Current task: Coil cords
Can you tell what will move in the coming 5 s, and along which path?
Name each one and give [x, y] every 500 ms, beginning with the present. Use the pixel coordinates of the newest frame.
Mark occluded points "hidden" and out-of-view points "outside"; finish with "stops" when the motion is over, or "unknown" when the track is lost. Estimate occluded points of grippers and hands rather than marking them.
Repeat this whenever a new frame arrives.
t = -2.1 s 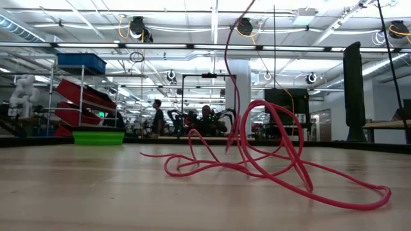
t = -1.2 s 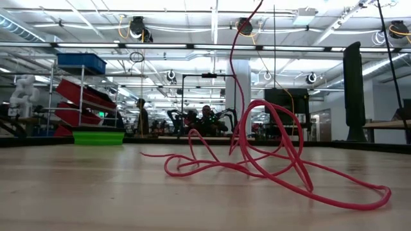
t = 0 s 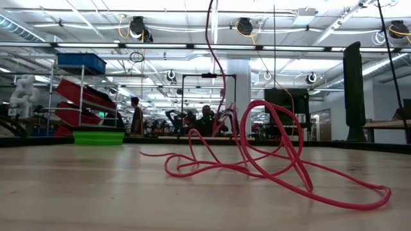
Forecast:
red cord: [267, 145] [263, 144] [261, 142] [248, 142] [253, 141] [253, 141] [258, 139] [264, 138] [269, 139] [274, 141] [277, 142]

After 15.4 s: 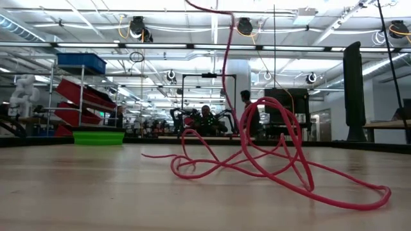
red cord: [267, 137] [267, 137] [269, 138] [277, 140] [276, 140] stops

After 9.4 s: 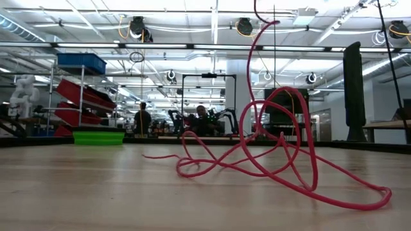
red cord: [275, 137] [277, 137] [273, 140] [273, 142] [275, 145] [277, 148] [276, 145] [275, 141] stops

